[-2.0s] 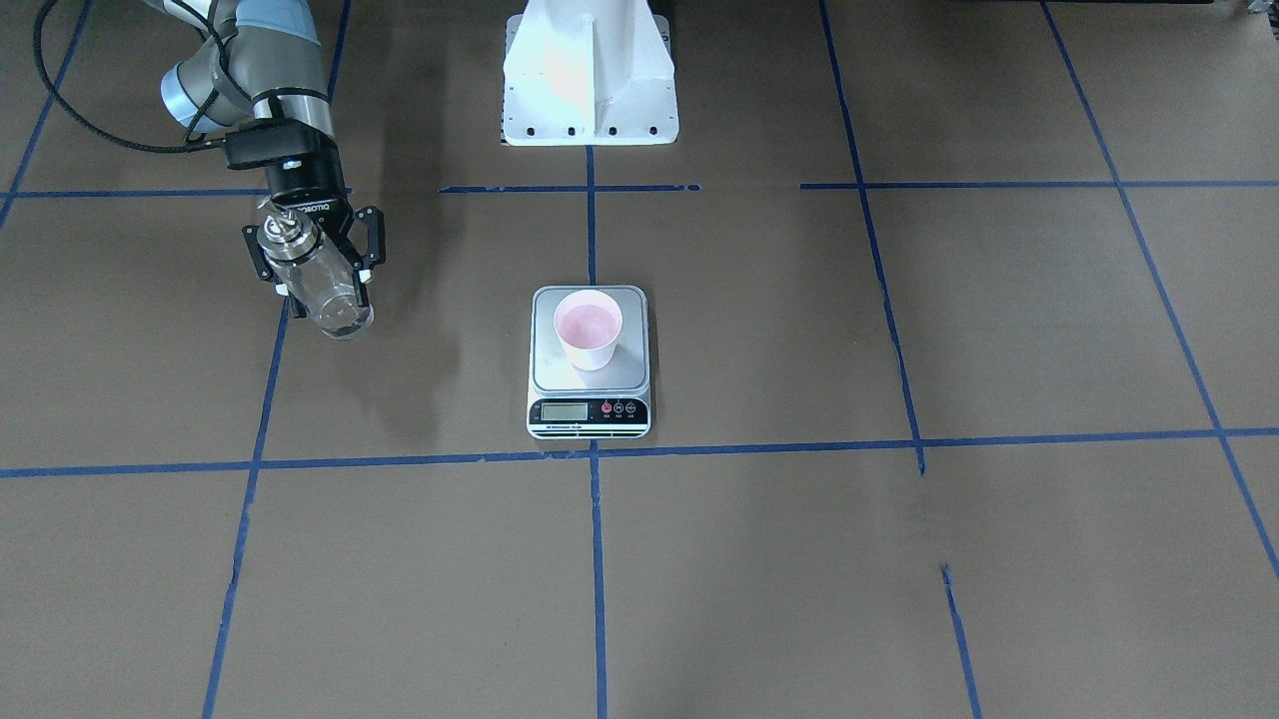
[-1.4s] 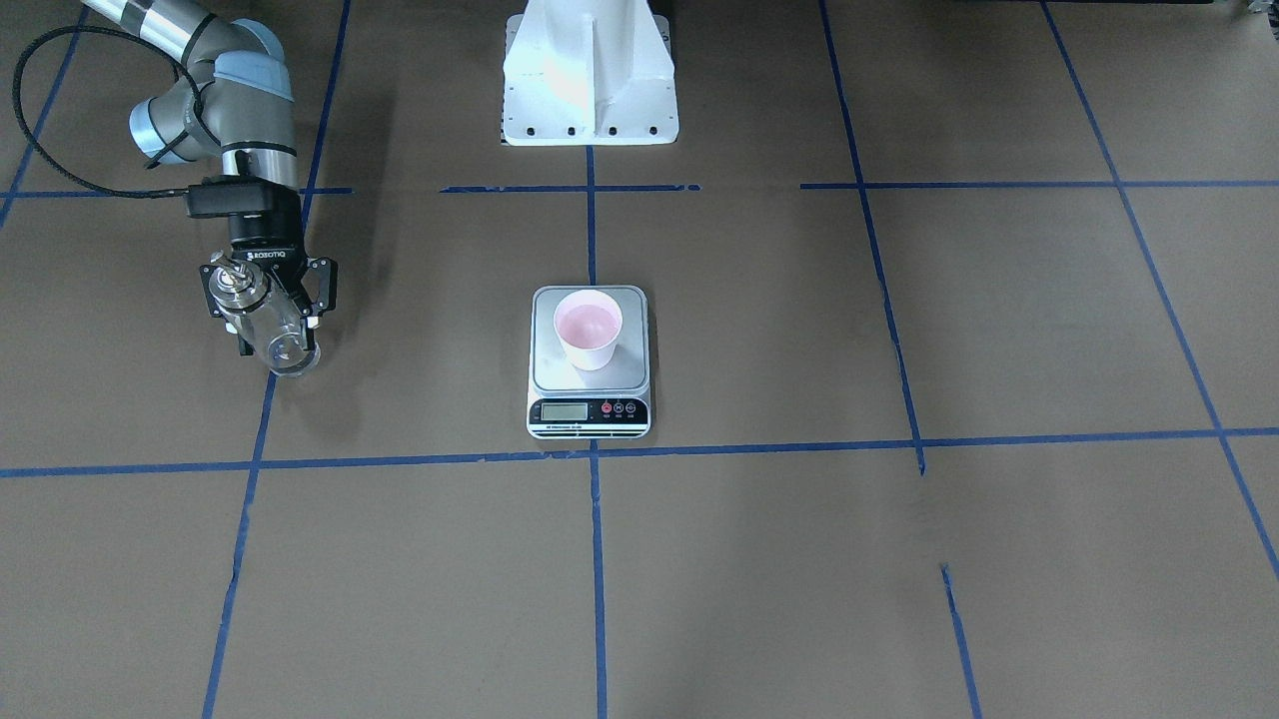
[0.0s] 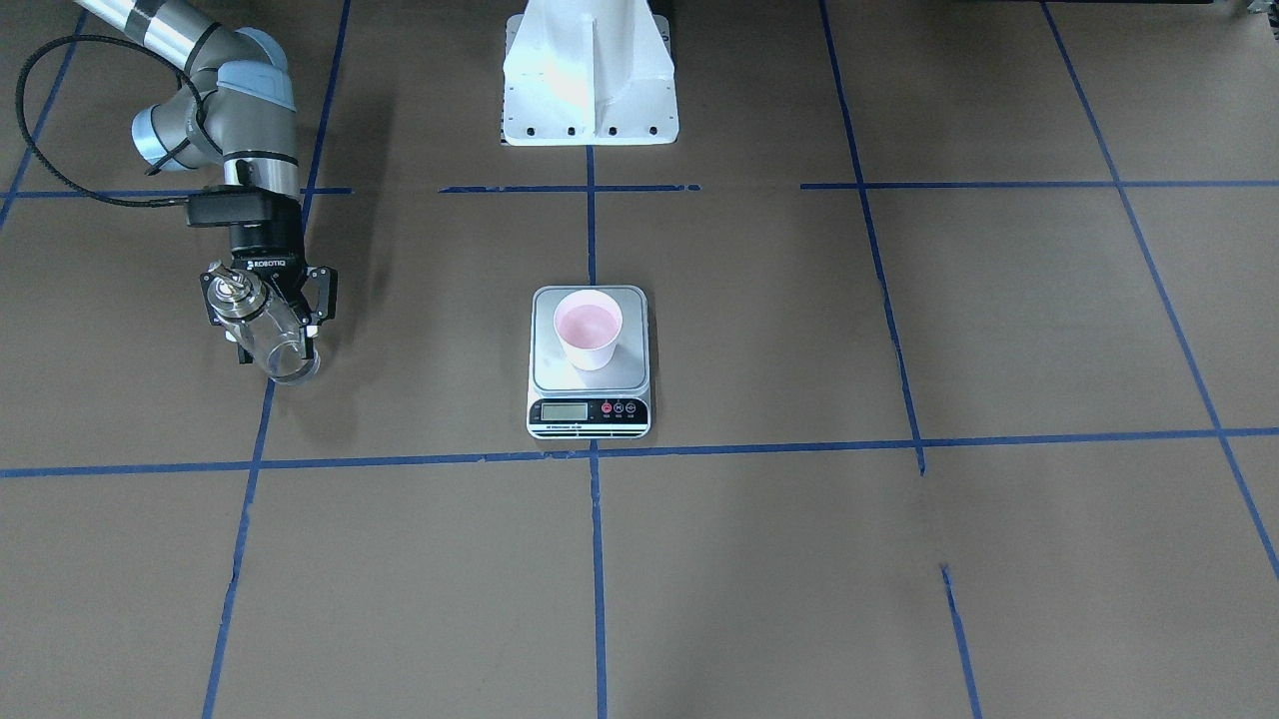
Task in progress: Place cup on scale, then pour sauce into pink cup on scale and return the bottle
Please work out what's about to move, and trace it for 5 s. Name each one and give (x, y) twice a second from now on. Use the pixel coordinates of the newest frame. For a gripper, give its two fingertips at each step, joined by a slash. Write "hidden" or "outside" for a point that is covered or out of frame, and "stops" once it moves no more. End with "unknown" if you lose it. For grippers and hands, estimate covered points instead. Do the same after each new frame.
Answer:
black two-finger robot gripper: (244, 359)/(310, 354) (244, 362)/(310, 355) (239, 361)/(313, 353) (231, 356)/(319, 350) (226, 343)/(319, 337) (223, 329)/(318, 323) (209, 312)/(305, 305) (175, 289)/(264, 278) outside outside outside

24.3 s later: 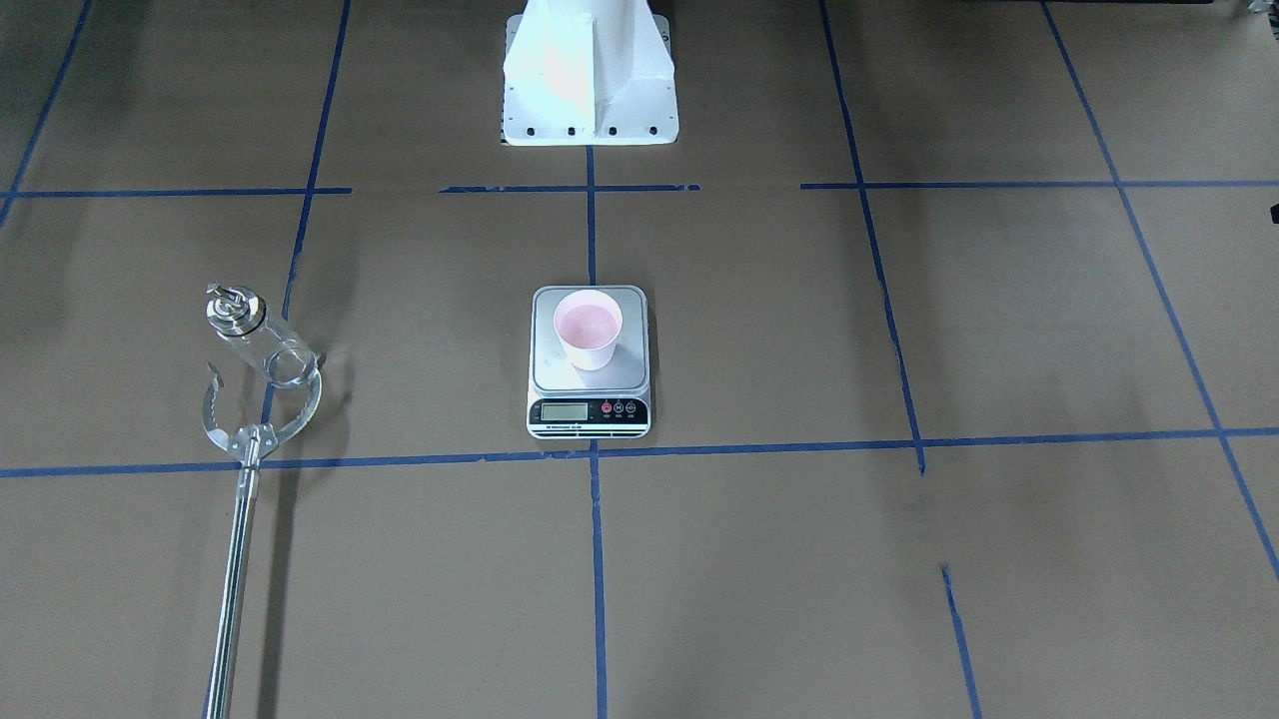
clear glass sauce bottle with metal spout: (264, 337) (263, 350) (262, 363) (262, 374) stops
long metal reacher tool with claw: (242, 523) (252, 523) (263, 523) (271, 529) (267, 567) (262, 605) hidden hidden hidden hidden hidden

